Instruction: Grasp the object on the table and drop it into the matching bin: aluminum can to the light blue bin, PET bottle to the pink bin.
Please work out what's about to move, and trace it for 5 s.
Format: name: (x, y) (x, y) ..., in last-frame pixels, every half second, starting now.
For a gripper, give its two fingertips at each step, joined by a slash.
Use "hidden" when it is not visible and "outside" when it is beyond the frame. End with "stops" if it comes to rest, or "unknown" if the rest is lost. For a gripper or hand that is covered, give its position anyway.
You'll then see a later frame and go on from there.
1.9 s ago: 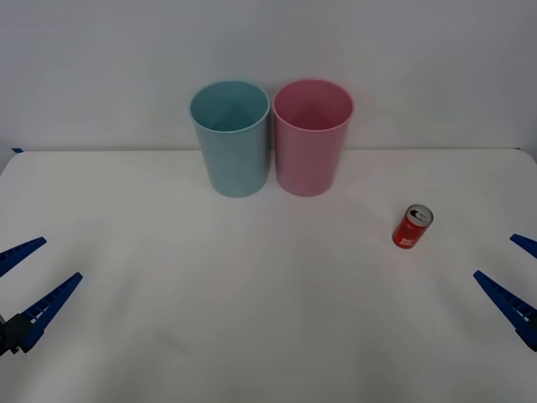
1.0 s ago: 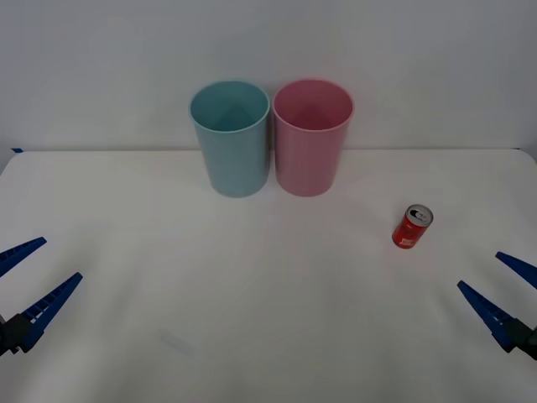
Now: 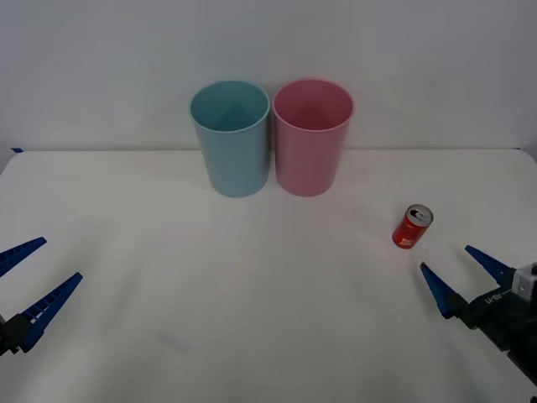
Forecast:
red aluminum can: (413, 226) (413, 226) (413, 226) (413, 226) (413, 226) (411, 223) (419, 224) (416, 219) (405, 189) (394, 156) (359, 119)
right gripper: (422, 264)/(467, 247) (407, 251)/(451, 234) (395, 239)/(437, 223) (387, 226)/(427, 215) (390, 220)/(417, 213) (392, 222)/(415, 215) (399, 222)/(422, 215) (395, 220)/(417, 211) (383, 191)/(406, 182) (370, 159)/(394, 149) (335, 124)/(359, 114)

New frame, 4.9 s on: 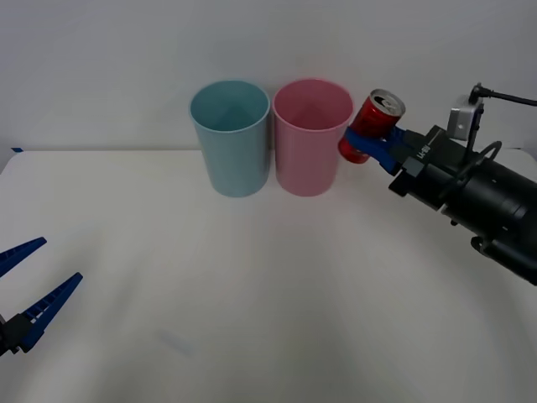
red aluminum can: (372, 126) (325, 98) (294, 78) (263, 57) (239, 50) hidden hidden hidden hidden hidden hidden
right gripper: (347, 131)/(371, 121) (303, 106)/(326, 94) (272, 85)/(295, 74) (243, 64)/(264, 54) (220, 57)/(241, 48) (206, 59)/(236, 46) (201, 60)/(244, 42) (218, 75)/(266, 53) (253, 105)/(300, 78) (289, 136)/(335, 103) (346, 177)/(388, 140)

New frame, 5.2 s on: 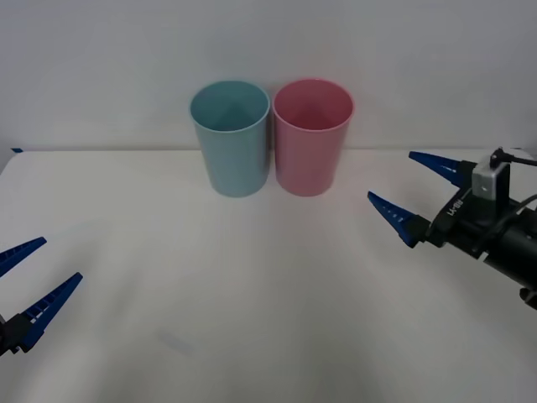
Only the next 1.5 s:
right gripper: (368, 194)/(409, 154) (428, 225)/(473, 188) (467, 252)/(514, 218) (503, 288)/(535, 252)

